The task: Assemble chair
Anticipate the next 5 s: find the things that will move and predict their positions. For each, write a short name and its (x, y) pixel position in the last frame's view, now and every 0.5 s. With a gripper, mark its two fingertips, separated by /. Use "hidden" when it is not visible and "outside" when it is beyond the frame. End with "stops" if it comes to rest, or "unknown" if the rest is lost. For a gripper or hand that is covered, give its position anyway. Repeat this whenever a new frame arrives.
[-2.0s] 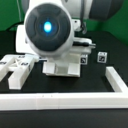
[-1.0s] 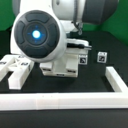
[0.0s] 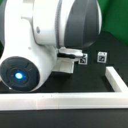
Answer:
gripper: (47, 43)/(55, 44) (39, 49)/(57, 51) (36, 53)/(55, 55) (35, 58)/(55, 60) (28, 53)/(49, 53) (24, 55)/(46, 55) (10, 64)/(34, 64) (7, 73)/(30, 74) (5, 77)/(28, 78) (8, 79)/(31, 79) (14, 79)/(28, 80)

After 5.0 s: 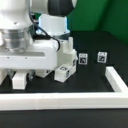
white chair backrest: (17, 67) (16, 66) (15, 55) (14, 44) (17, 43) (19, 32) (21, 31) (30, 30) (40, 29) (47, 29) (52, 31)
gripper: (14, 79)/(28, 80) (16, 79)/(26, 80) (16, 68)/(27, 68) (14, 52)/(25, 52) (16, 53)/(26, 53) (17, 42)/(27, 42) (18, 39)/(28, 39) (20, 39)/(28, 40) (32, 33)/(40, 34) (45, 37)/(54, 38) (49, 37)/(59, 38)

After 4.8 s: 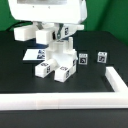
white chair backrest: (50, 31) (55, 31) (59, 32) (60, 33) (62, 33) (64, 32) (65, 32) (64, 32) (63, 31) (64, 31) (65, 31)
gripper: (46, 37)/(55, 38) (54, 36)/(63, 37) (55, 38)/(64, 39) (57, 40)/(66, 41) (59, 40)/(69, 41) (63, 37)/(72, 38) (62, 39)/(72, 40) (62, 38)/(71, 40) (59, 38)/(68, 40) (61, 37)/(70, 38) (62, 38)/(71, 39)

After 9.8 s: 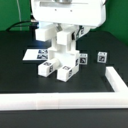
white chair seat with legs: (60, 60) (60, 60) (60, 60) (59, 60) (57, 62) (57, 61) (58, 59) (59, 59) (58, 59) stops
white chair backrest: (67, 31) (66, 33) (66, 34) (64, 39) (62, 44) (63, 45) (66, 45) (67, 46) (67, 45) (66, 44) (66, 44)
gripper: (64, 38)/(73, 39) (64, 38)/(73, 40) (64, 40)/(73, 41) (63, 46)/(72, 48) (61, 53)/(71, 55) (61, 54)/(70, 55) (55, 53)/(74, 56) (54, 53)/(75, 57) (53, 54)/(74, 58) (49, 60)/(70, 65) (49, 58)/(70, 62)

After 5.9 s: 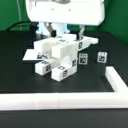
white chair seat with legs: (58, 60) (58, 60) (58, 60) (58, 60) (58, 60) (58, 60) (58, 60) (58, 60) (56, 62) (50, 67) (48, 70)
white chair backrest: (66, 44) (66, 44) (66, 44) (66, 44) (66, 44) (66, 44) (66, 44) (65, 44) (63, 46) (57, 49) (54, 51)
gripper: (57, 35)/(79, 36) (59, 32)/(81, 33) (77, 33)/(96, 35) (80, 34)/(100, 36) (96, 30)/(114, 33) (99, 32)/(117, 35) (97, 39)/(114, 43) (88, 41)/(104, 45) (79, 41)/(96, 45) (73, 43)/(91, 46) (72, 44)/(90, 48)

